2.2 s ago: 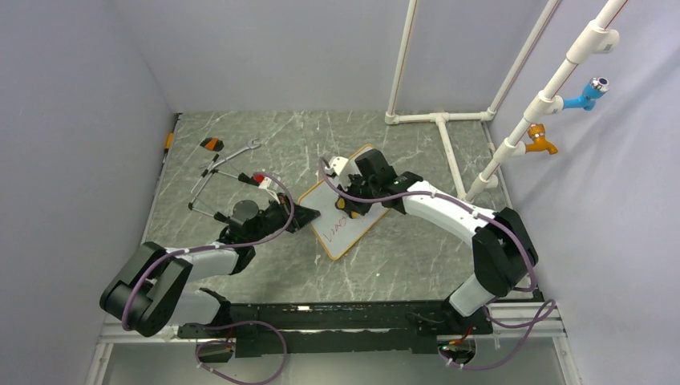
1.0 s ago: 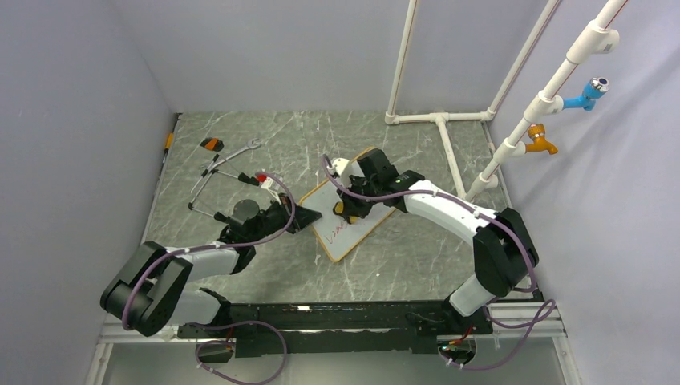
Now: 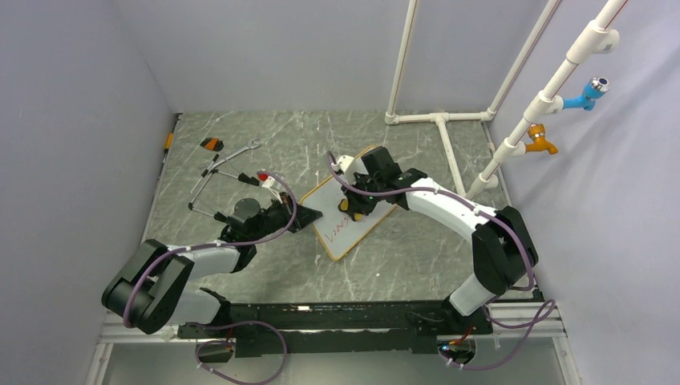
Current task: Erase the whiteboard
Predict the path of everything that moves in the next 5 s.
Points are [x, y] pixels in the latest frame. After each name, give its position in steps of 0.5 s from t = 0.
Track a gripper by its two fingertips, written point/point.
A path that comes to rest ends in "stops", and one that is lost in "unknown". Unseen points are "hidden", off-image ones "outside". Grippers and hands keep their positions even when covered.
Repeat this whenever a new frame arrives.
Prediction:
wood-framed whiteboard: [356, 202] [356, 205] [359, 203] [360, 202] [360, 202] [360, 202] [360, 204] [358, 213] [355, 217] [346, 214] [346, 214]
yellow and black eraser: [353, 211] [349, 215] [358, 203] [360, 199] [361, 198] [362, 198] [368, 193] [364, 191] [370, 191] [371, 192] [352, 215]
robot's right gripper: [350, 209]/[350, 208] [349, 211]/[350, 210] [350, 208]/[350, 207] [360, 195]/[361, 194] [361, 194]/[362, 193] [360, 195]/[361, 194] [365, 192]/[366, 191] [361, 193]/[361, 193] [362, 196]/[363, 195] [375, 186]/[376, 186] [353, 211]/[353, 210]

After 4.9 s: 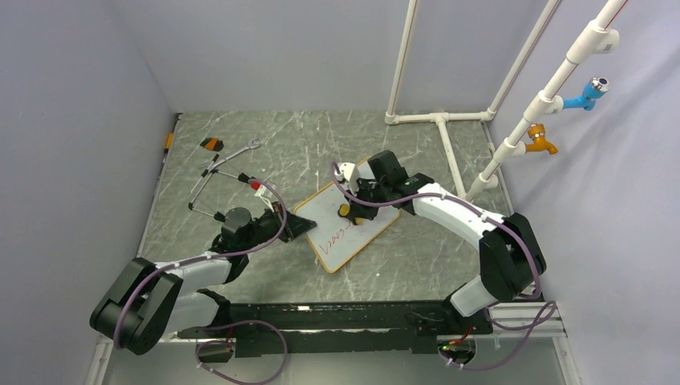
yellow and black eraser: [352, 215] [354, 218] [371, 203] [364, 210] [375, 198] [375, 195] [368, 199] [371, 195] [373, 192] [377, 189] [382, 187]
robot's right gripper: [351, 213]/[351, 213] [363, 208]/[364, 207] [376, 196]/[376, 196] [352, 219]/[352, 218] [361, 208]/[362, 207] [375, 193]/[375, 193] [375, 191]/[376, 190] [367, 195]/[368, 195] [362, 199]/[363, 198] [376, 187]/[377, 187] [380, 186]/[381, 186]

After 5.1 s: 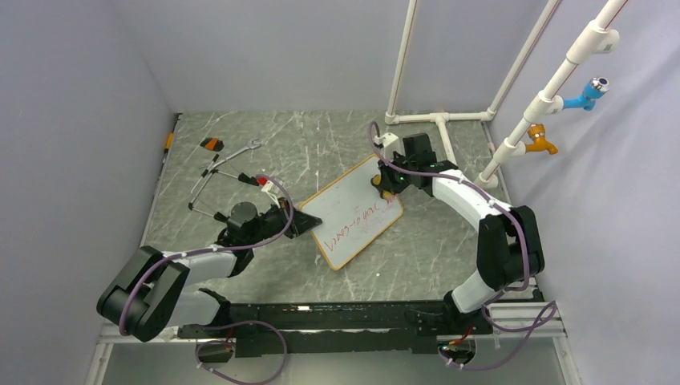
yellow and black eraser: [382, 187] [377, 189] [383, 186] [387, 185] [378, 190] [391, 186] [394, 191] [380, 195] [394, 185] [398, 197] [391, 177]
robot's right gripper: [380, 186]/[381, 186] [376, 188]/[377, 188] [379, 186]/[379, 185] [386, 184]/[387, 183] [381, 186]/[382, 186] [383, 189]/[384, 189] [394, 190]/[394, 190] [377, 195]/[378, 195] [393, 184]/[393, 183] [397, 196]/[397, 196] [390, 179]/[391, 179]

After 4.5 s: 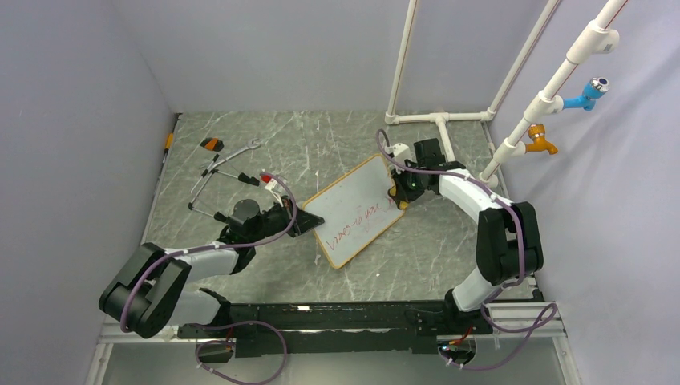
yellow and black eraser: [398, 198] [390, 175] [390, 177] [392, 173] [394, 169] [395, 181] [398, 186] [395, 183] [391, 175] [396, 189] [389, 186]
robot's right gripper: [397, 197]/[398, 197] [389, 175]/[390, 175] [392, 192]/[393, 192] [395, 197]/[395, 197] [394, 169]/[395, 168] [395, 181]/[396, 180] [400, 188]/[401, 187] [399, 181]/[400, 180] [395, 170]/[395, 170] [400, 190]/[400, 189] [370, 193]/[371, 193]

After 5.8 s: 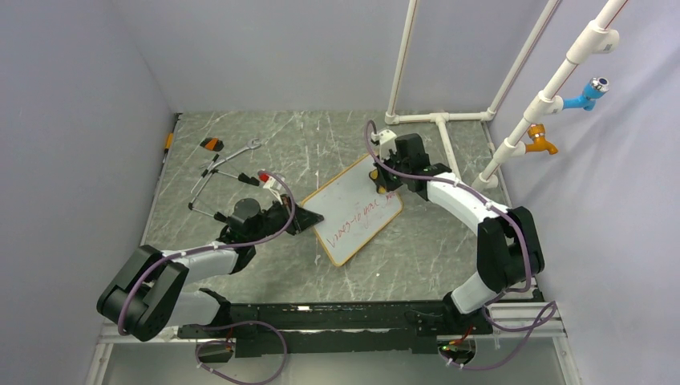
yellow and black eraser: [378, 182] [364, 185] [347, 196] [343, 210] [353, 220] [349, 242] [341, 253] [334, 247] [329, 260] [324, 246] [321, 239]
robot's right gripper: [377, 181]/[378, 180] [338, 212]/[338, 211] [364, 178]/[365, 177] [339, 207]/[340, 206] [348, 228]/[348, 227] [349, 235]/[349, 234] [333, 256]/[332, 255] [330, 229]/[330, 228] [333, 251]/[332, 250] [324, 230]/[324, 229] [330, 238]/[330, 237]

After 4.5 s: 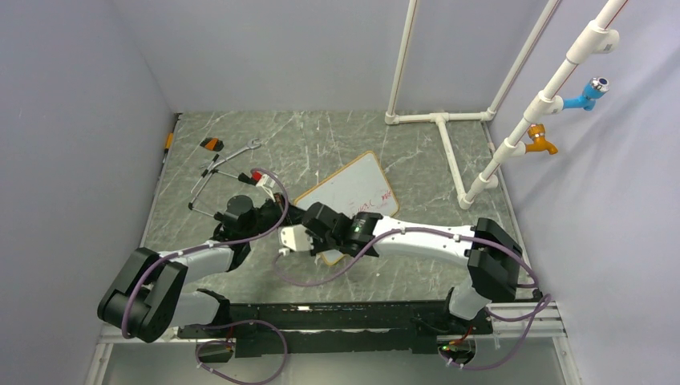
yellow and black eraser: [324, 246] [321, 239] [318, 239] [316, 243] [317, 246] [326, 247] [330, 243] [328, 220] [332, 220] [335, 235] [341, 224]
robot's right gripper: [325, 231]/[324, 230] [330, 237]/[329, 236] [330, 234]/[330, 233] [331, 237]/[331, 236] [327, 225]/[327, 224] [331, 211]/[331, 210] [338, 247]/[338, 247] [332, 210]/[332, 209] [342, 243]/[342, 242] [341, 209]/[341, 208] [339, 237]/[339, 236]

